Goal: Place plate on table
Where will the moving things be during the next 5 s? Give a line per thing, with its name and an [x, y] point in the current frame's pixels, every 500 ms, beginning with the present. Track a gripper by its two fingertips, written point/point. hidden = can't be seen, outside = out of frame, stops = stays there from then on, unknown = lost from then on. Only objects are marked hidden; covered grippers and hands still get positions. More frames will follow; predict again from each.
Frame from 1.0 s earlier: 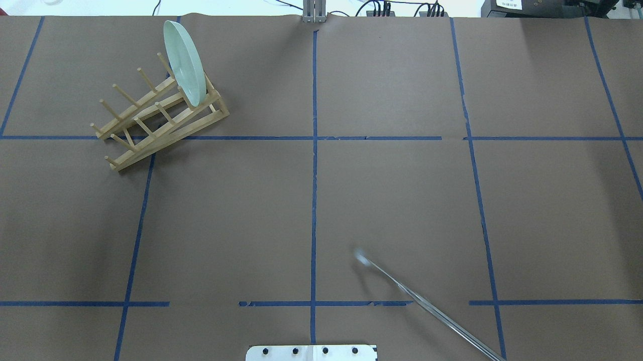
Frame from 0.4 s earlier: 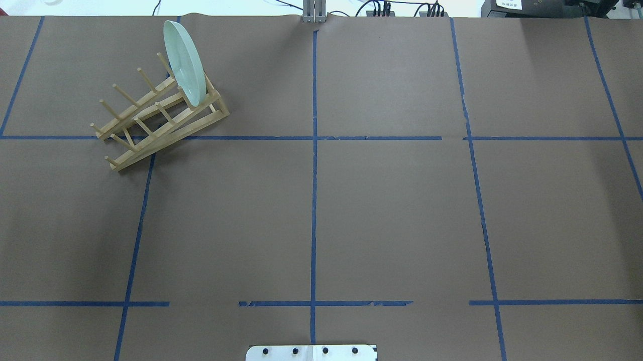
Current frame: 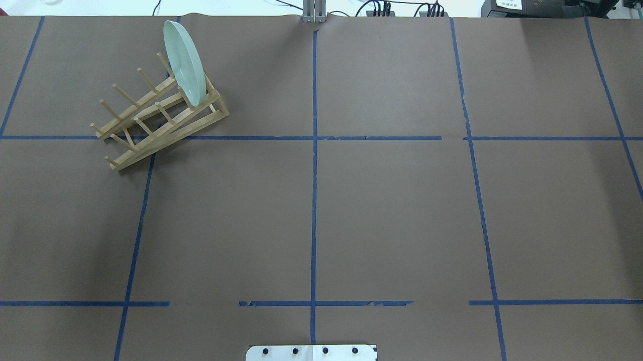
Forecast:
pale green plate: [185, 63] [185, 63] [185, 63] [185, 63] [185, 63] [185, 63] [187, 68] [193, 77] [200, 125] [209, 204] [215, 233]
robot's left gripper: outside outside outside [115, 20]/outside [163, 39]/[179, 5] [175, 42]/[187, 17] [184, 21]/[184, 20] outside [229, 120]/[230, 119] [239, 213]/[240, 212] [254, 211]/[255, 210]

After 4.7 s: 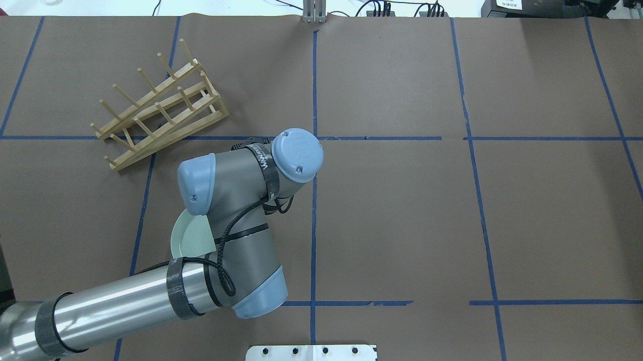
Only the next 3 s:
robot's left gripper: [247, 215]/[249, 214] [255, 209]/[258, 208] [191, 134]/[232, 130] outside/[49, 48] outside outside outside

